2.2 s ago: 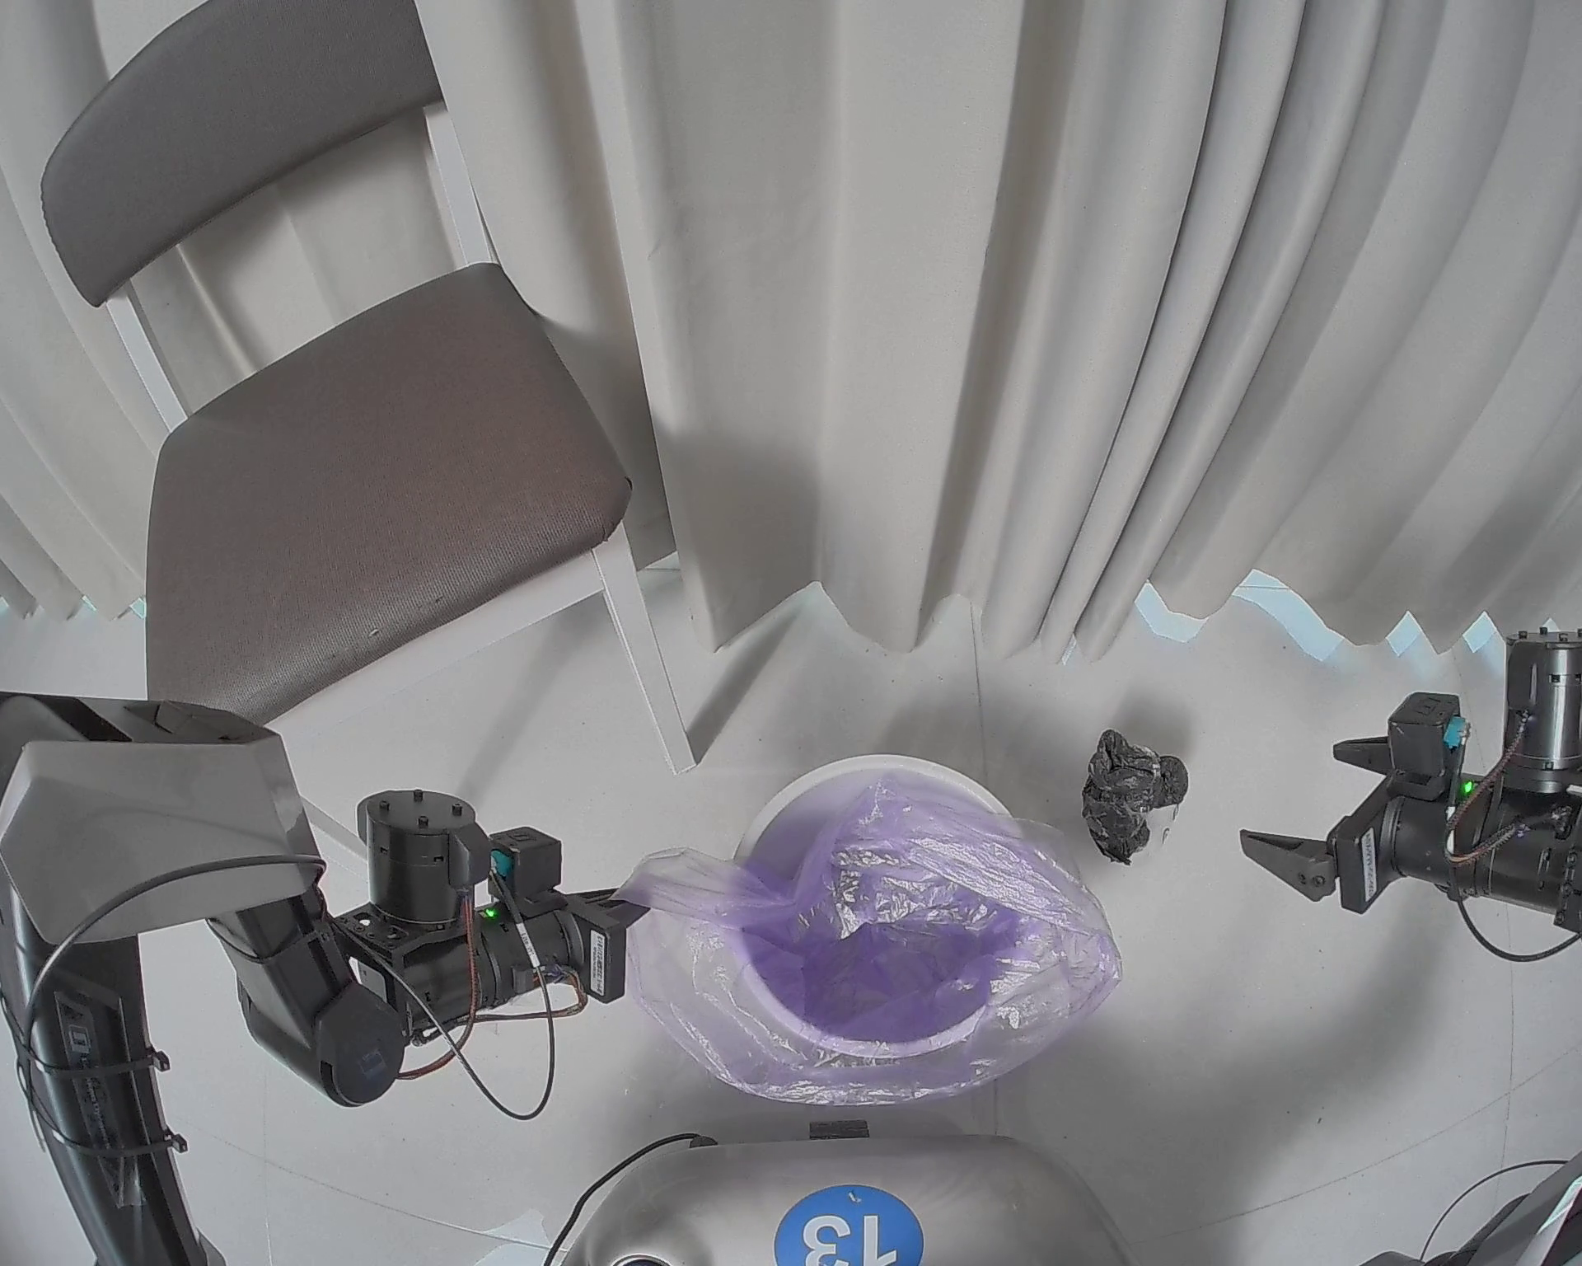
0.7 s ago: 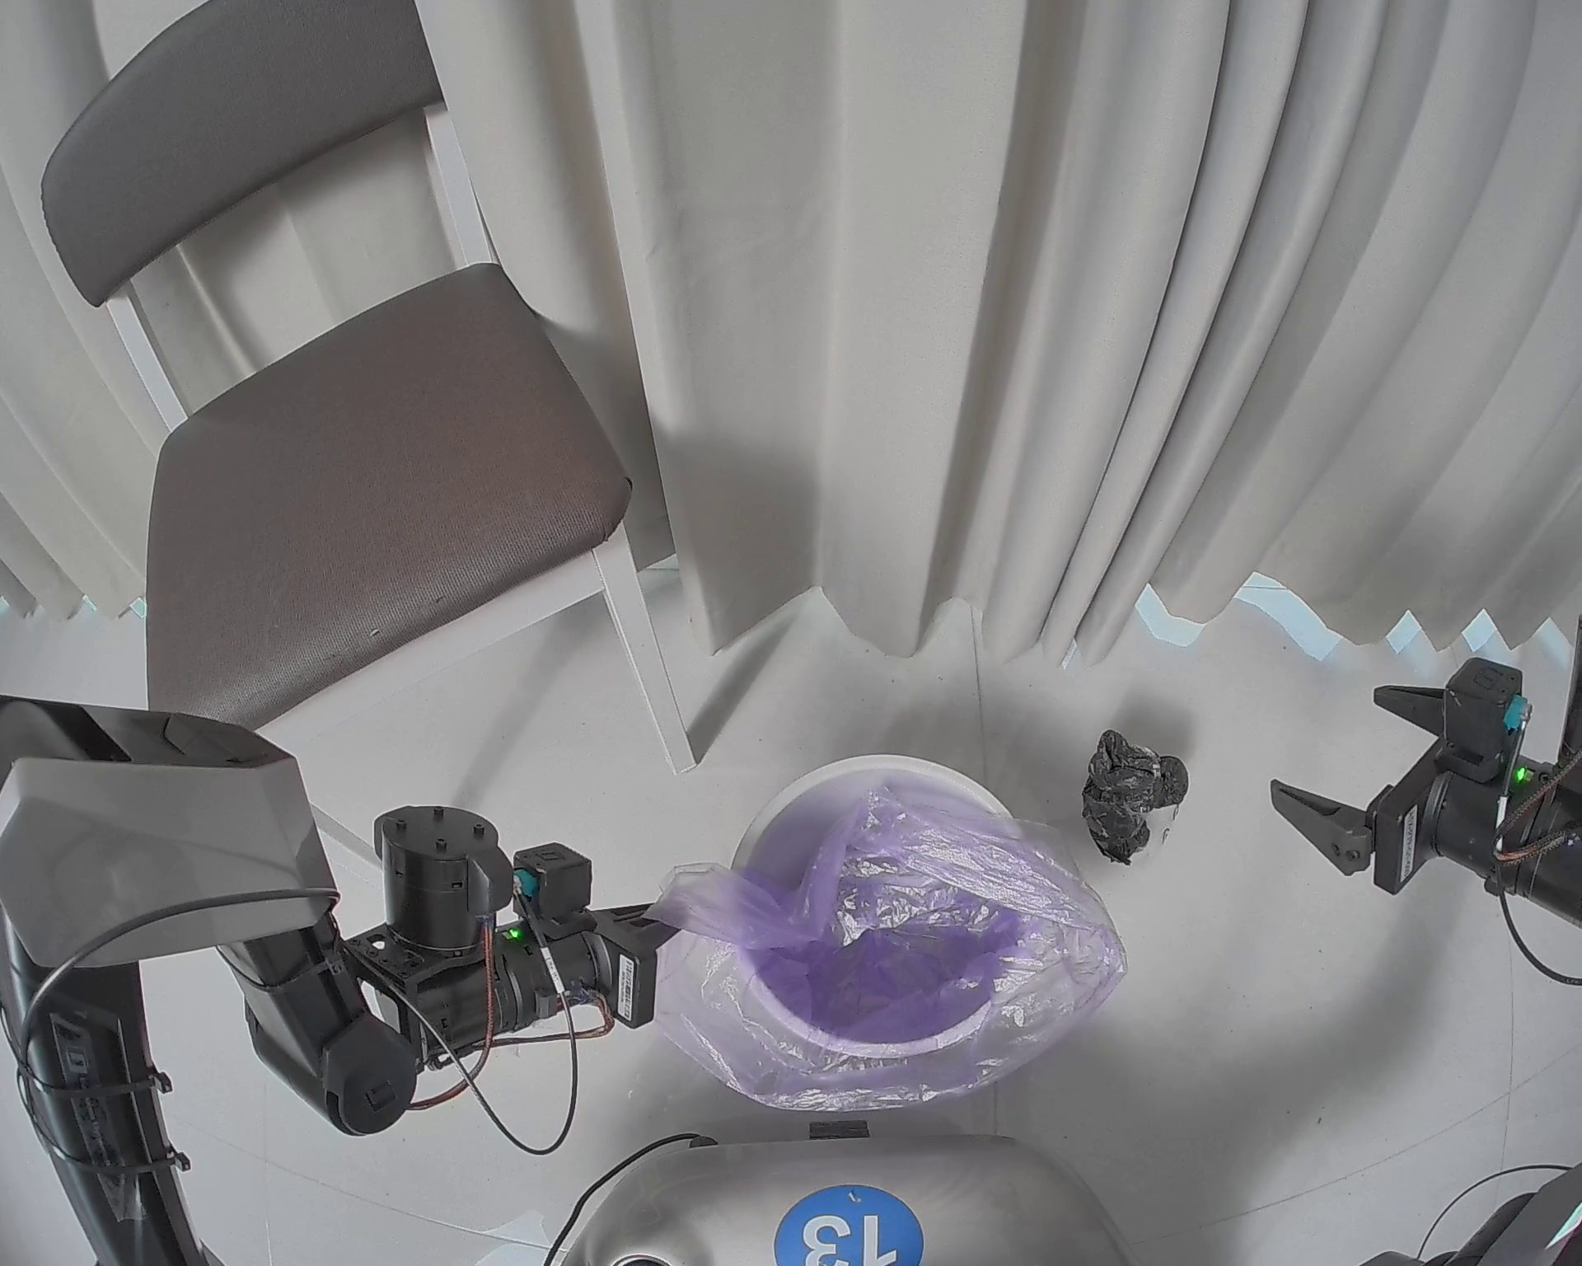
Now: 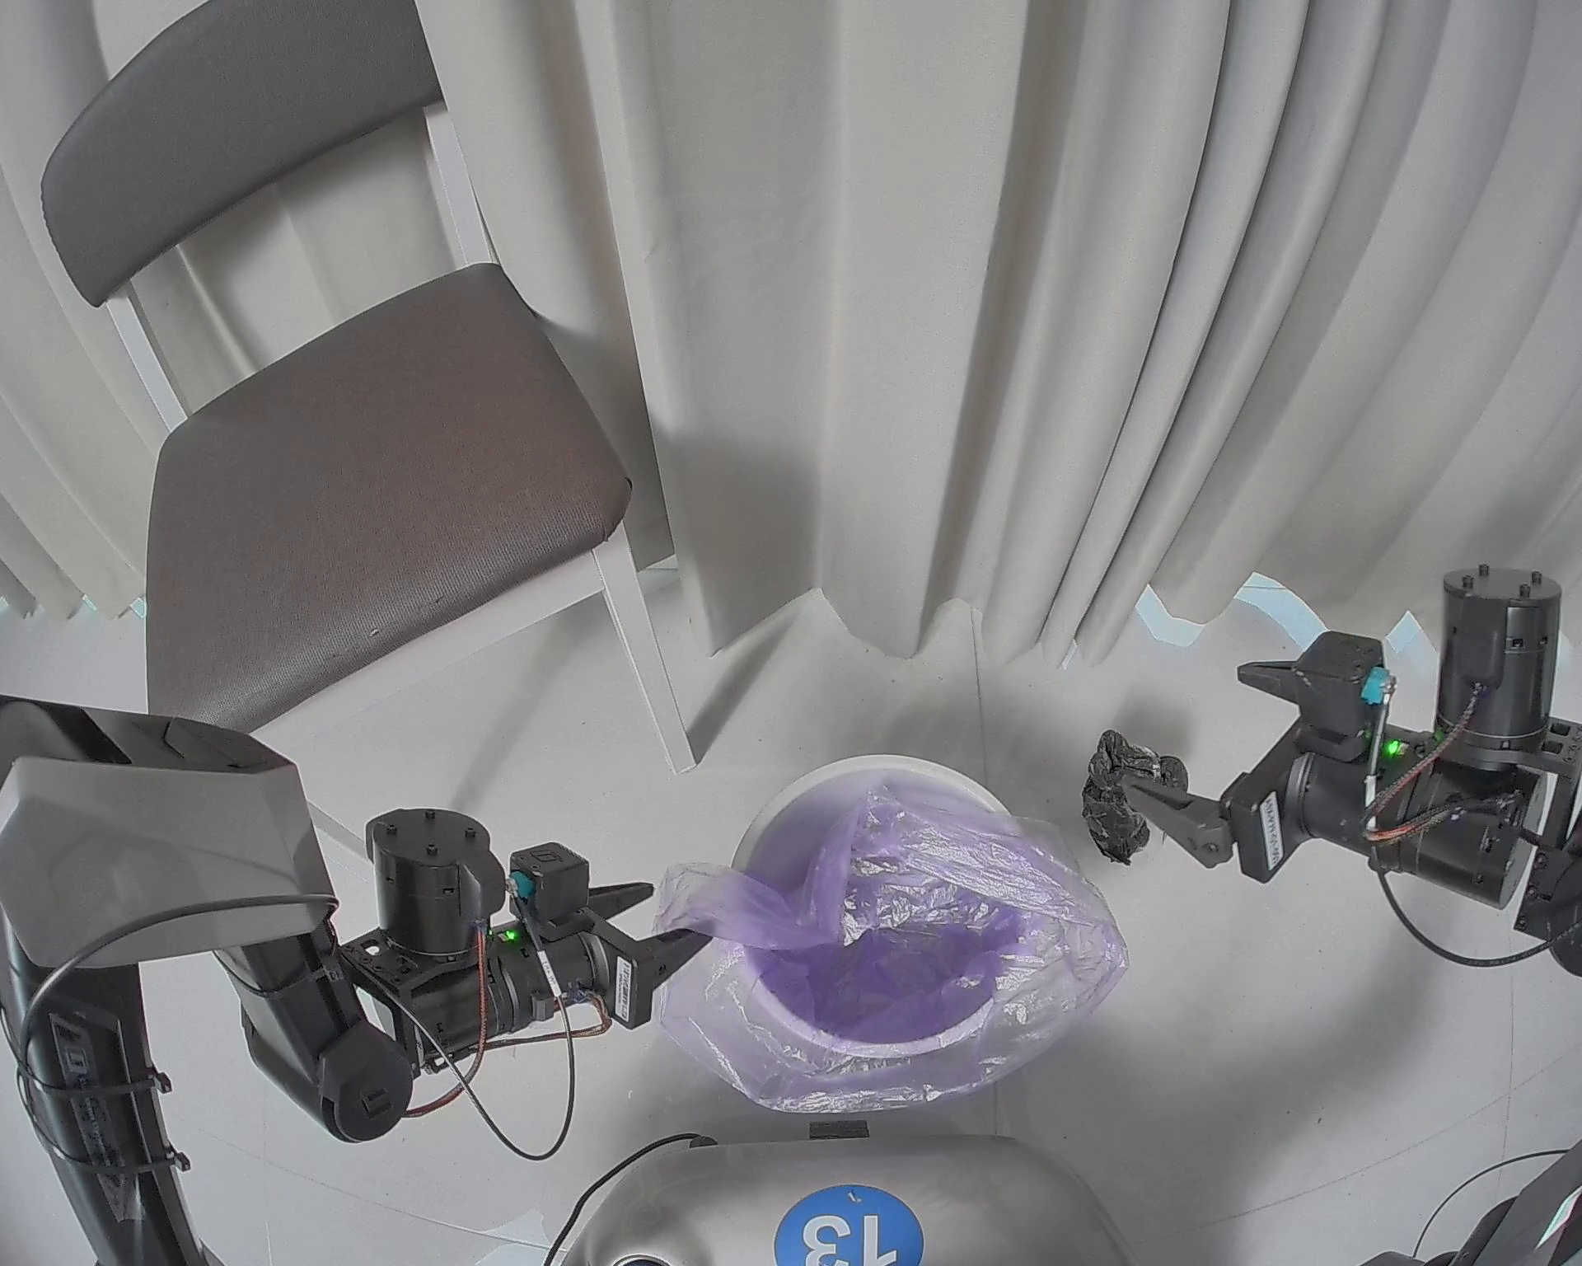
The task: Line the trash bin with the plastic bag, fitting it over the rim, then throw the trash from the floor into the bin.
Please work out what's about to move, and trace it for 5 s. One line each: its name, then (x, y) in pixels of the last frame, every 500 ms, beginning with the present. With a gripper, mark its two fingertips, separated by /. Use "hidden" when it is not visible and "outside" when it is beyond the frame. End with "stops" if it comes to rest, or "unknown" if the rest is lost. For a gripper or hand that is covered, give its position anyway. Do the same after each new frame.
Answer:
purple plastic bag: (890, 947) (878, 942) (876, 941) (874, 940) (871, 935) (868, 916) (858, 895) stops
robot's left gripper: (641, 894)/(716, 940) (582, 894)/(680, 961) (568, 893)/(666, 958) (568, 891)/(665, 956) (550, 874)/(647, 935) (539, 867)/(636, 925) (512, 841)/(610, 897) (487, 812)/(585, 866) (495, 813)/(593, 870) (515, 822)/(613, 882) (531, 834)/(629, 894)
robot's right gripper: (1121, 792)/(1230, 686) (1009, 910)/(1084, 776) (963, 892)/(1025, 772) (975, 862)/(995, 824) (974, 800)/(978, 794) (966, 750)/(970, 744) (937, 691)/(942, 687) (937, 670)/(942, 666) (908, 702)/(1001, 631) (1012, 798)/(1108, 708) (990, 902)/(1103, 832)

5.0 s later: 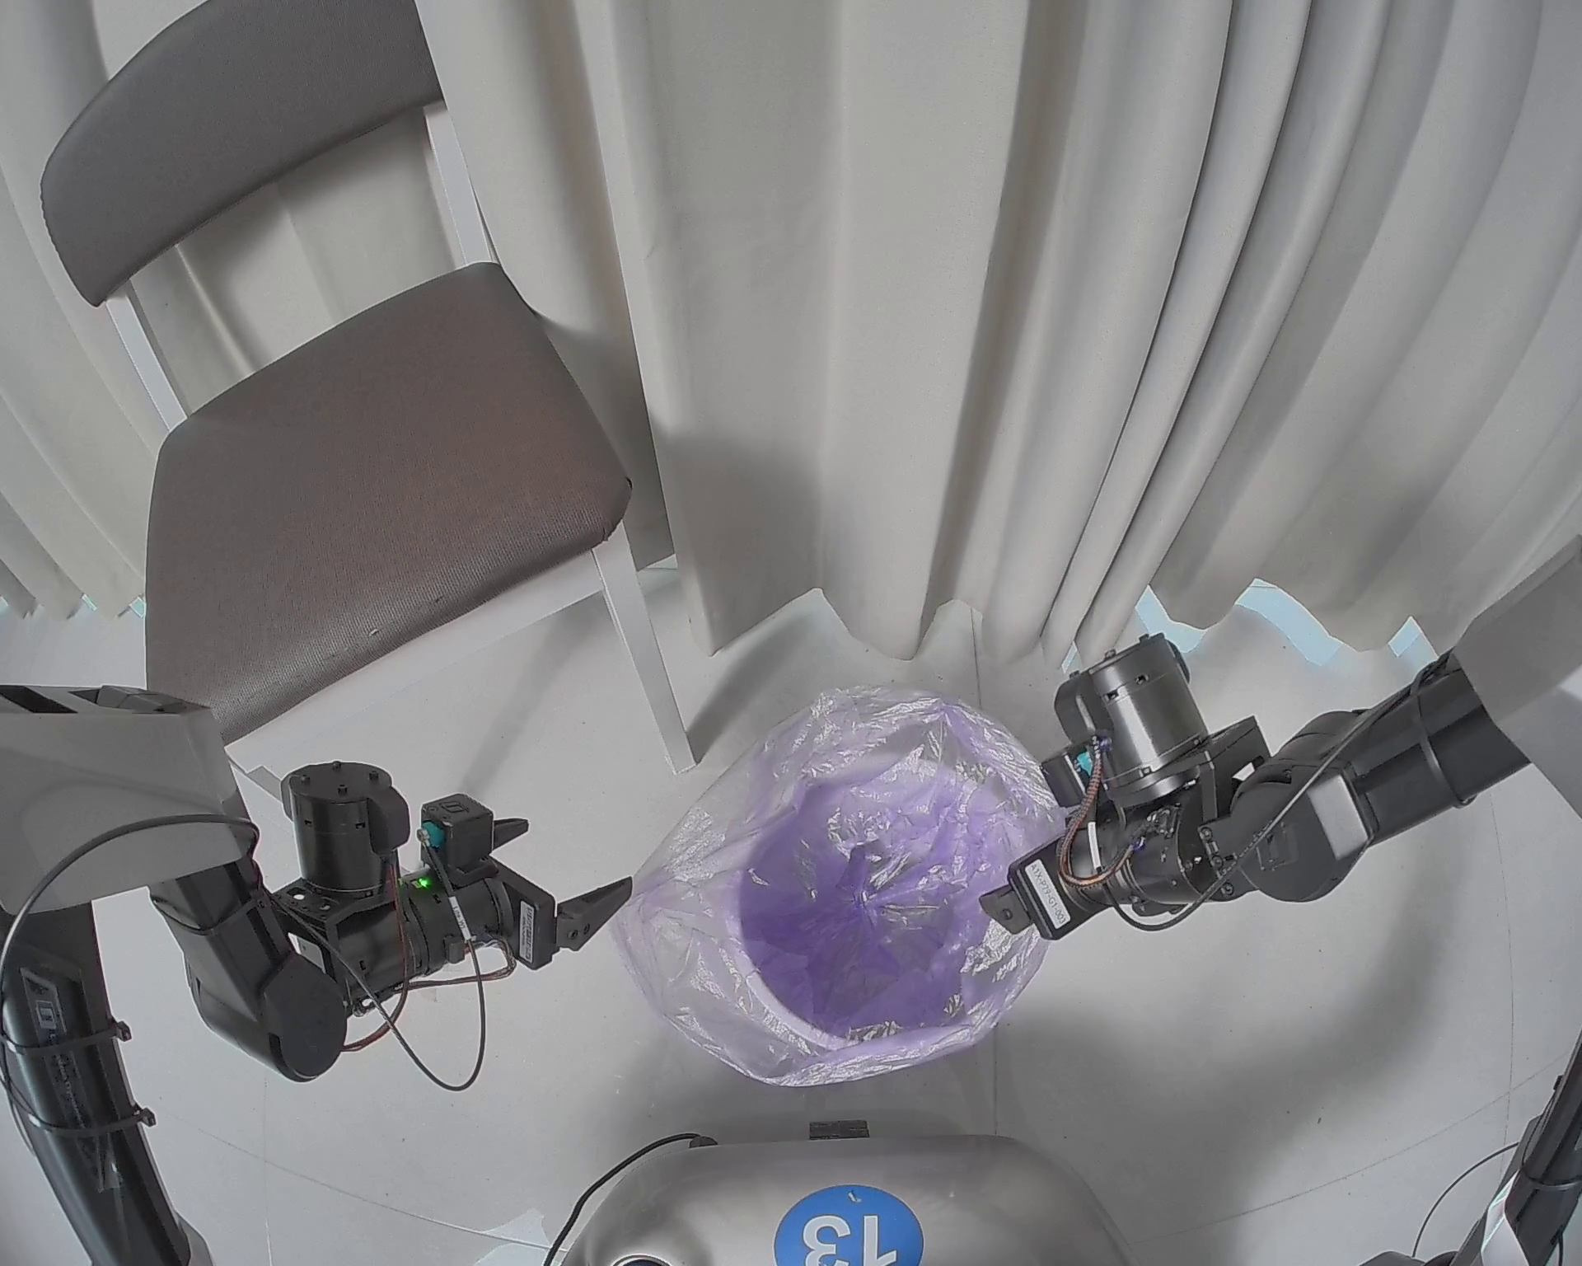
purple plastic bag: (850, 890) (861, 896) (868, 903) (870, 911) (872, 919) (876, 922) (880, 922) (882, 922) (884, 922) (881, 913) (875, 891)
robot's left gripper: (531, 834)/(629, 894) (532, 834)/(630, 893) (540, 838)/(639, 900) (544, 845)/(643, 910) (544, 807)/(646, 871) (567, 817)/(680, 885) (629, 869)/(741, 933) (660, 844)/(771, 894) (667, 832)/(768, 875) (716, 841)/(721, 844) (698, 789)/(703, 791)
robot's right gripper: (990, 902)/(1103, 832) (1067, 891)/(1077, 885) (1123, 916)/(1128, 913) (1115, 958)/(1123, 951) (1068, 949)/(1159, 850) (1032, 826)/(1136, 728) (1015, 878)/(1104, 773) (939, 843)/(1022, 748) (930, 834)/(1008, 748) (968, 762)/(972, 757) (972, 735)/(976, 731)

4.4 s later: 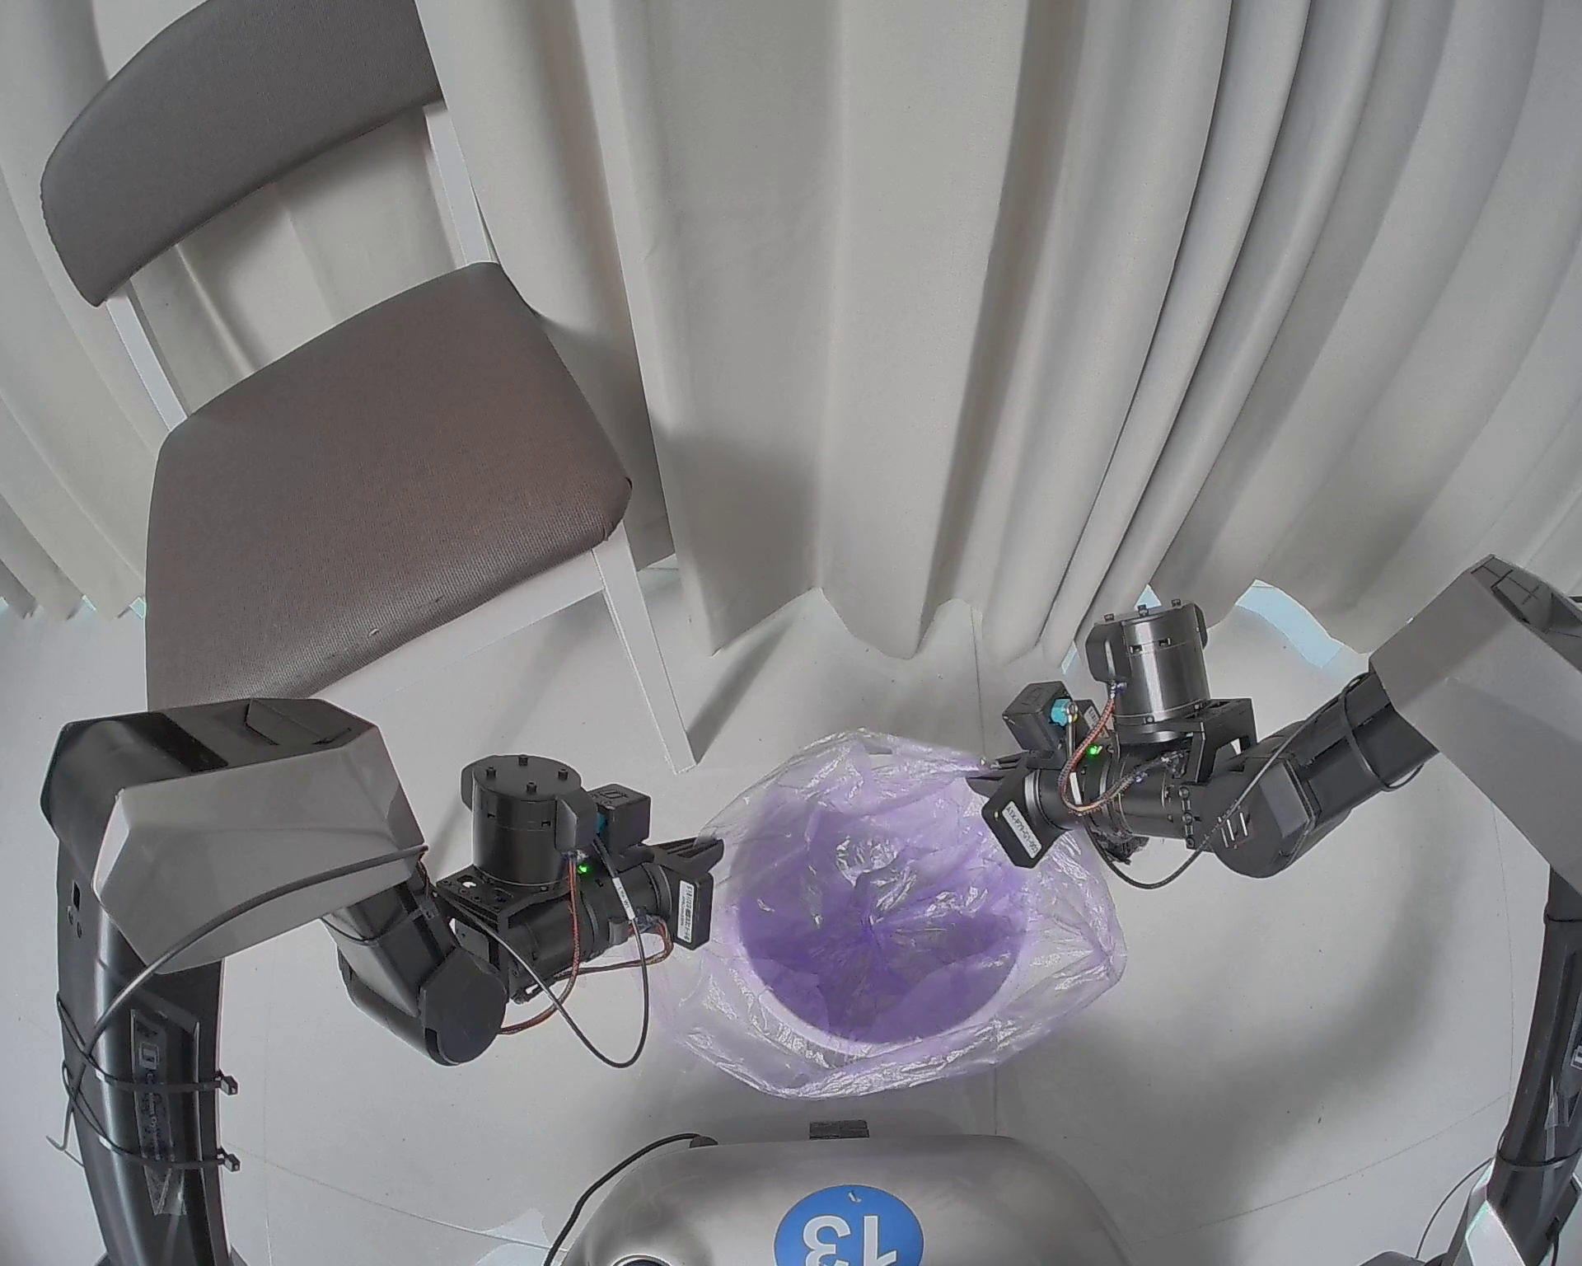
purple plastic bag: (882, 917) (876, 896) (874, 888) (876, 902) (866, 922) (856, 932) (854, 933) (848, 930) (838, 908) (829, 886) (821, 868)
white round trash bin: (882, 907) (882, 907) (882, 907) (882, 907) (872, 924) (865, 935) (865, 935) (863, 930) (853, 904) (843, 878) (835, 858)
robot's left gripper: (717, 850)/(722, 852) (697, 801)/(702, 803) (715, 782)/(720, 784) (717, 798)/(721, 800) (659, 789)/(752, 816) (583, 804)/(688, 837) (551, 888)/(657, 942) (561, 984)/(660, 1042) (605, 991)/(697, 1047) (629, 912)/(724, 955) (596, 951)/(694, 1002)
robot's right gripper: (970, 774)/(974, 769) (972, 740)/(977, 736) (964, 728)/(968, 724) (966, 748)/(969, 744) (943, 782)/(1019, 721) (970, 764)/(1054, 684) (1027, 915)/(1100, 806) (1028, 973)/(1097, 868) (984, 960)/(1053, 865) (988, 856)/(1066, 780) (1057, 855)/(1137, 769)

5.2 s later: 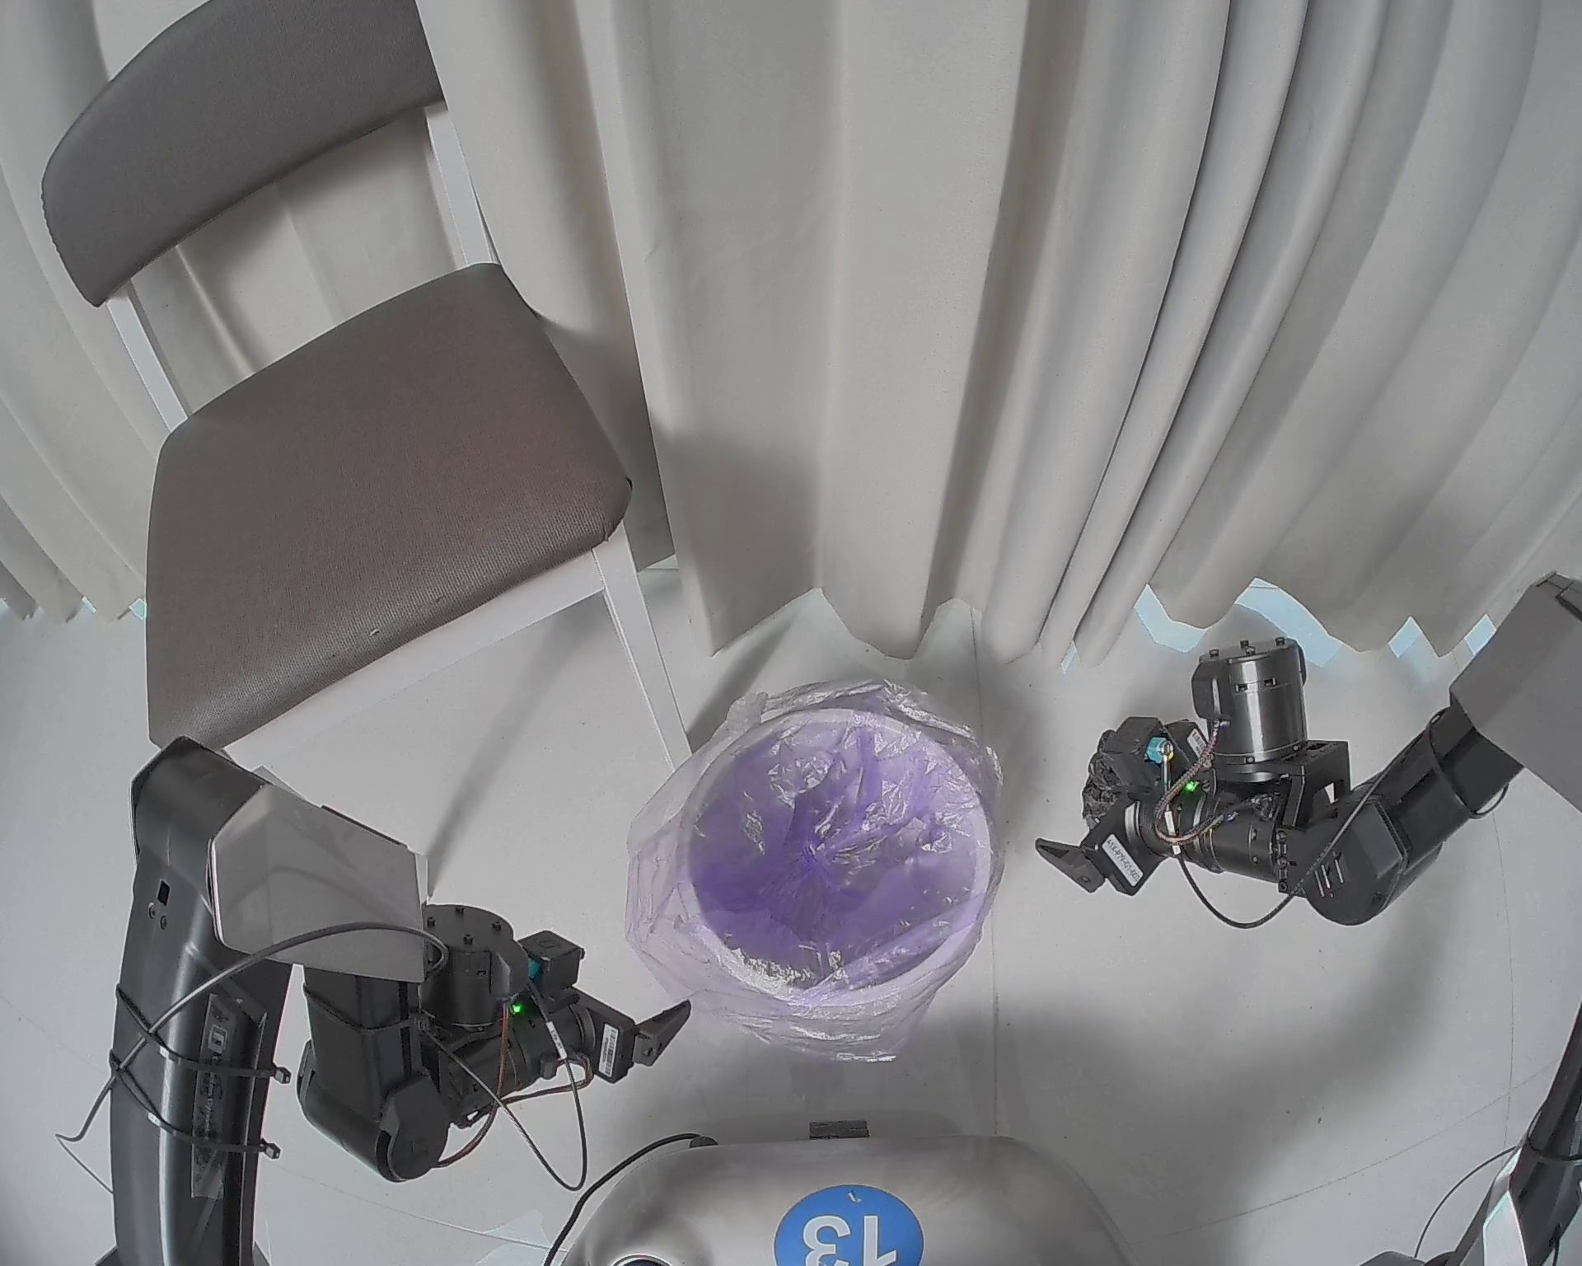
robot's left gripper: (586, 966)/(685, 1021) (583, 998)/(681, 1055) (572, 981)/(672, 1036) stops
robot's right gripper: (1027, 847)/(1110, 748) (894, 977)/(930, 835) (871, 980)/(898, 854) (886, 974)/(910, 872) (901, 929)/(902, 923) (916, 988)/(917, 982) (908, 1022)/(909, 1017) (923, 958)/(926, 944) (943, 1031)/(970, 917) (989, 934)/(1038, 813) (902, 854)/(986, 749)

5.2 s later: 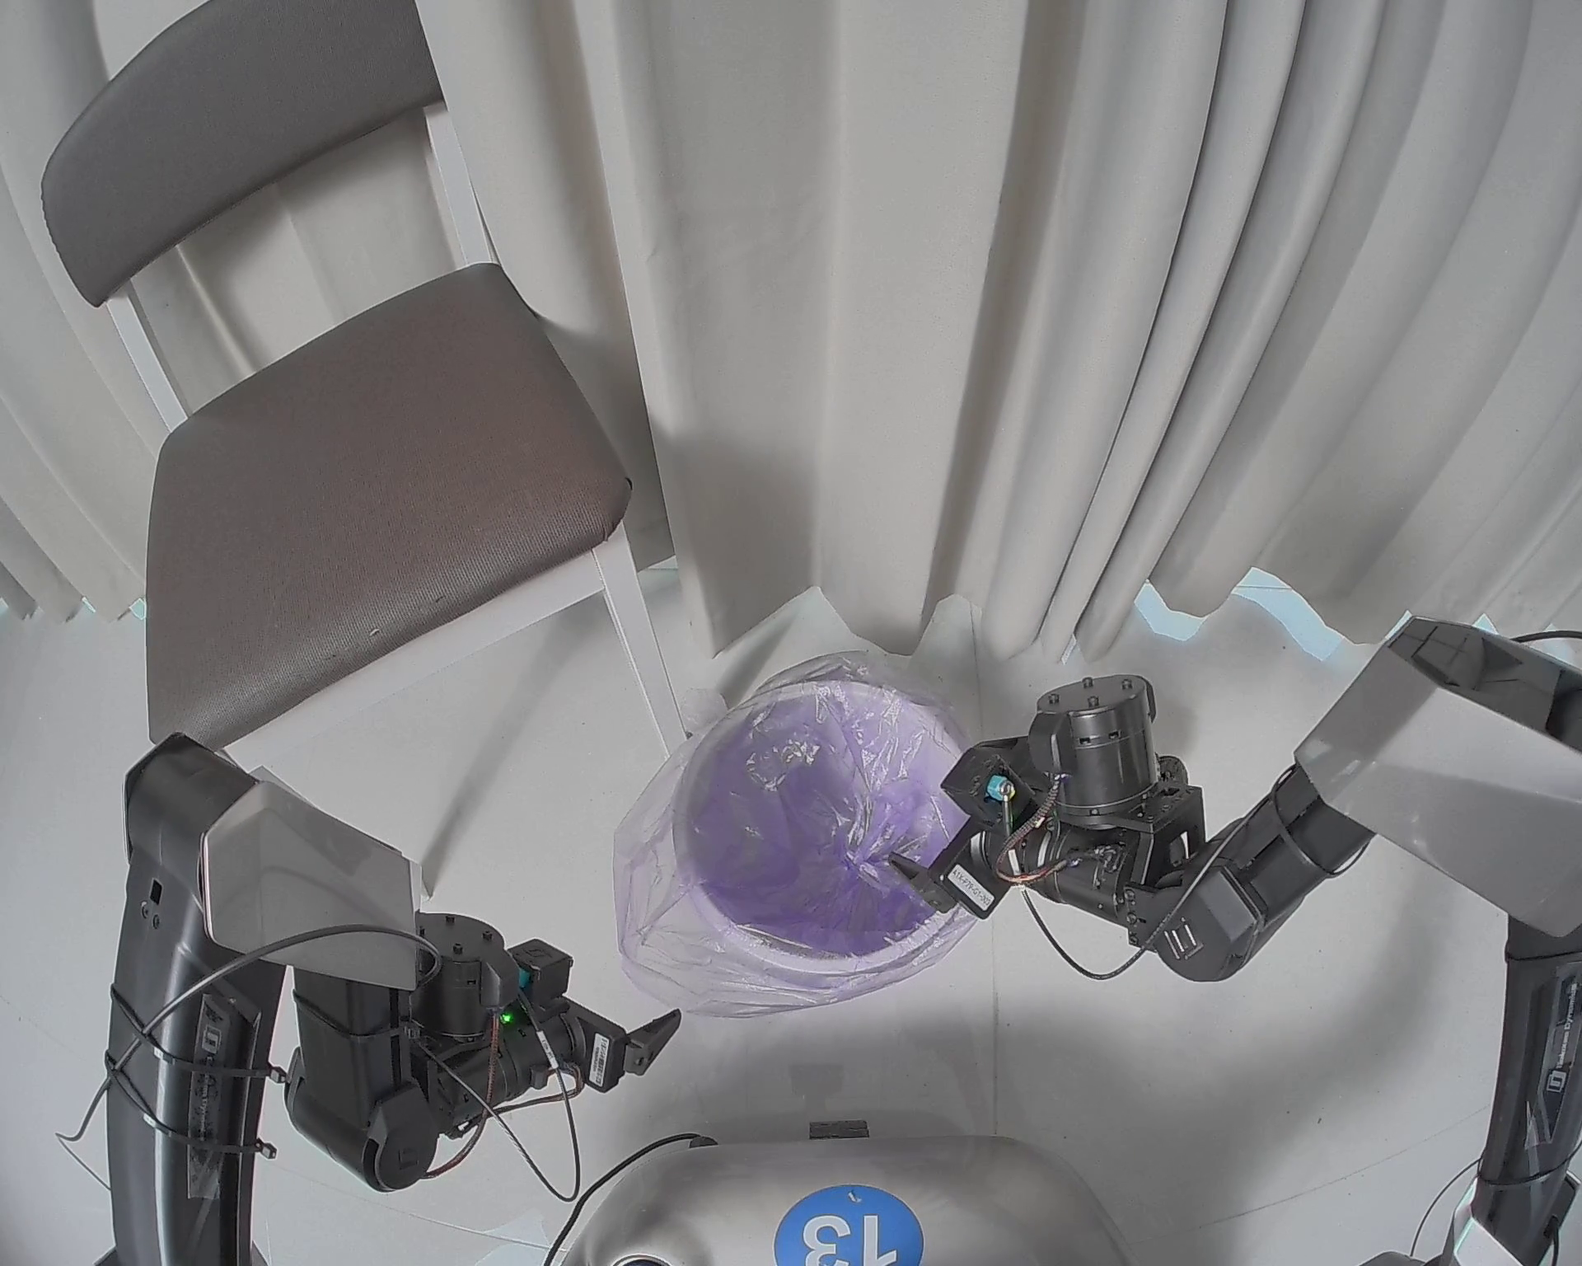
purple plastic bag: (813, 841) (813, 841) (813, 841) (807, 843) (803, 845) (801, 846) (805, 848) (833, 850) (856, 853) stops
robot's left gripper: (574, 970)/(675, 1025) (570, 967)/(672, 1021) (570, 969)/(672, 1023) (572, 973)/(673, 1026) (562, 961)/(663, 1013) (527, 889)/(631, 935) (544, 841)/(643, 880) (615, 829)/(707, 865) (637, 835)/(727, 875) (589, 854)/(682, 896) (589, 885)/(680, 937)
robot's right gripper: (898, 851)/(973, 759) (956, 802)/(960, 797) (994, 787)/(998, 782) (980, 809)/(984, 805) (954, 869)/(1030, 788) (1015, 866)/(1092, 778) (1040, 818)/(1126, 729) (1066, 802)/(1156, 723) (1078, 841)/(1165, 768) (1083, 855)/(1170, 782) (1098, 856)/(1186, 784)

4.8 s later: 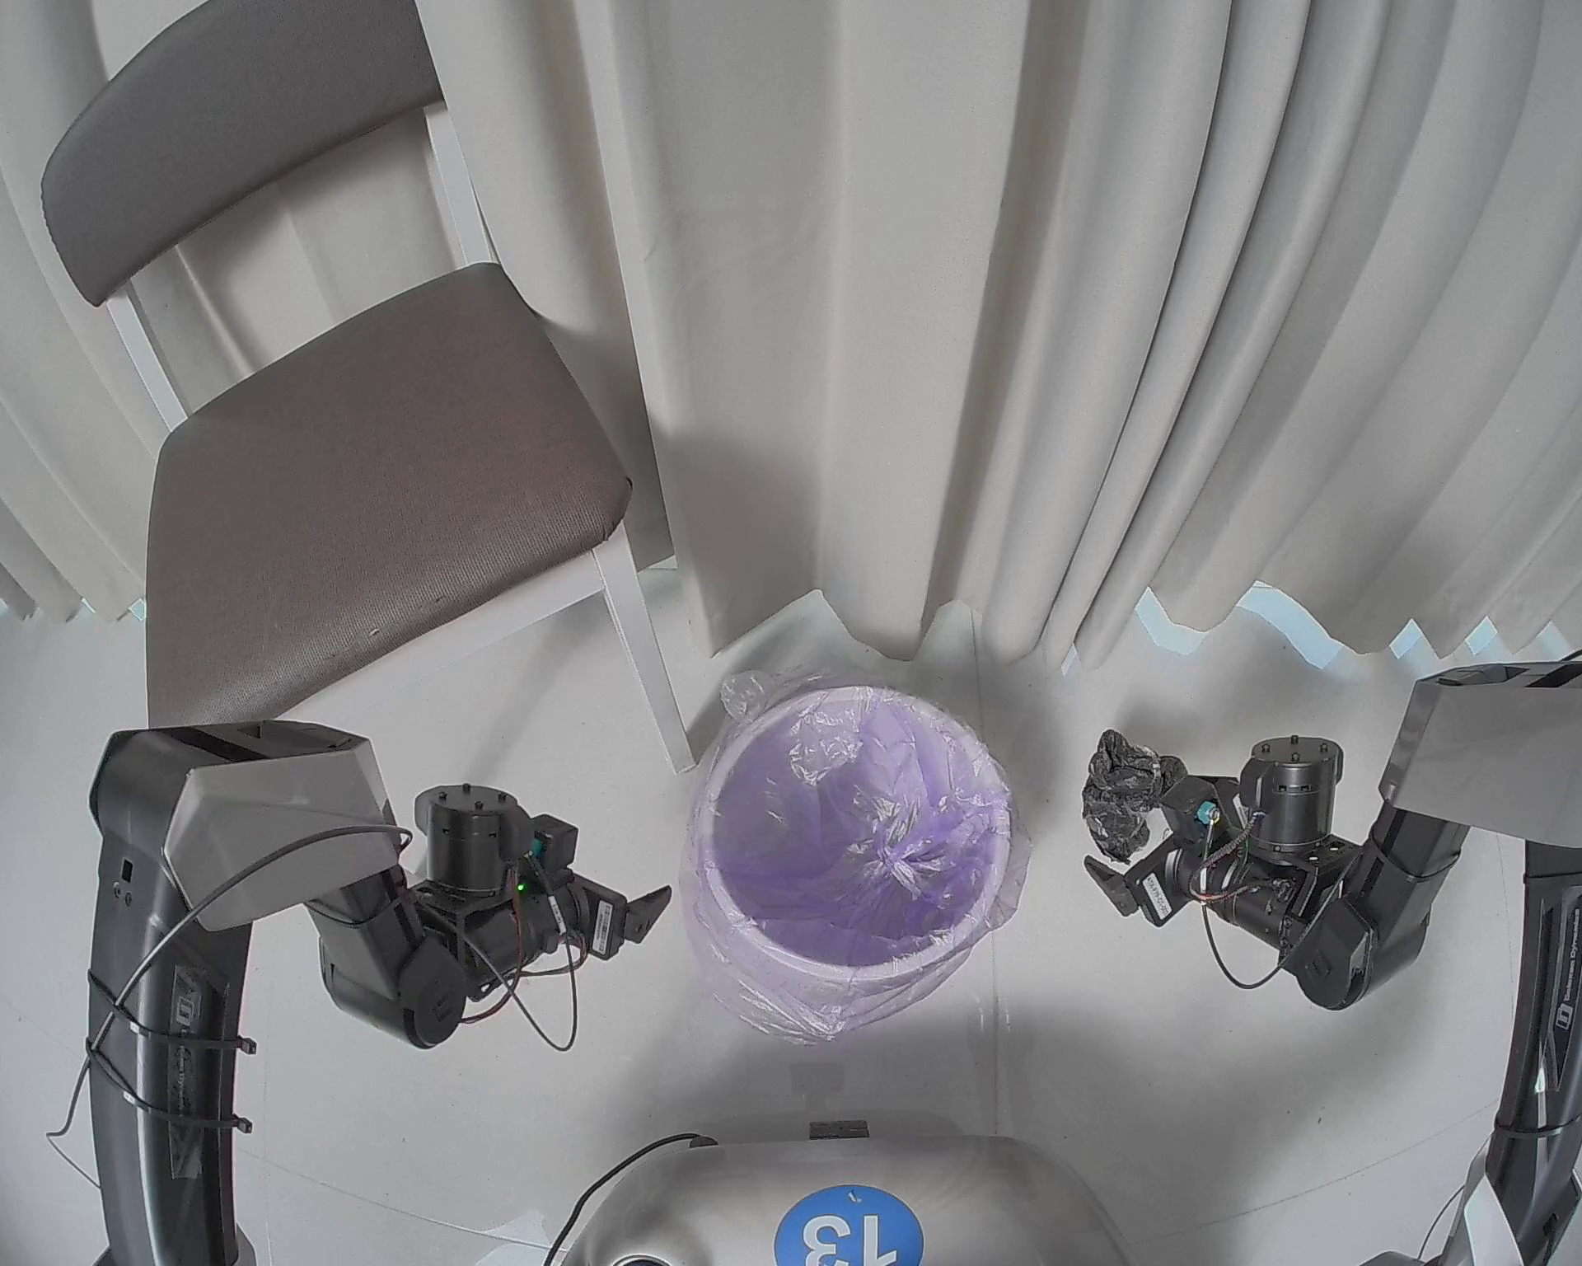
robot's left gripper: (573, 859)/(667, 905) (617, 912)/(703, 970) (629, 867)/(714, 924) (630, 880)/(715, 938) (561, 884)/(653, 944) (560, 834)/(656, 889) (605, 803)/(698, 839) (624, 811)/(712, 846) (568, 829)/(663, 866) (530, 768)/(647, 824) (485, 726)/(616, 805)
robot's right gripper: (1090, 860)/(1178, 787) (1104, 843)/(1196, 775) (1121, 841)/(1215, 782) (1150, 841)/(1239, 785) (1162, 823)/(1251, 773) (1166, 816)/(1255, 768) (1166, 813)/(1254, 765) (1150, 819)/(1236, 774) (1151, 818)/(1236, 776) (1167, 800)/(1254, 761) (1198, 760)/(1283, 715)

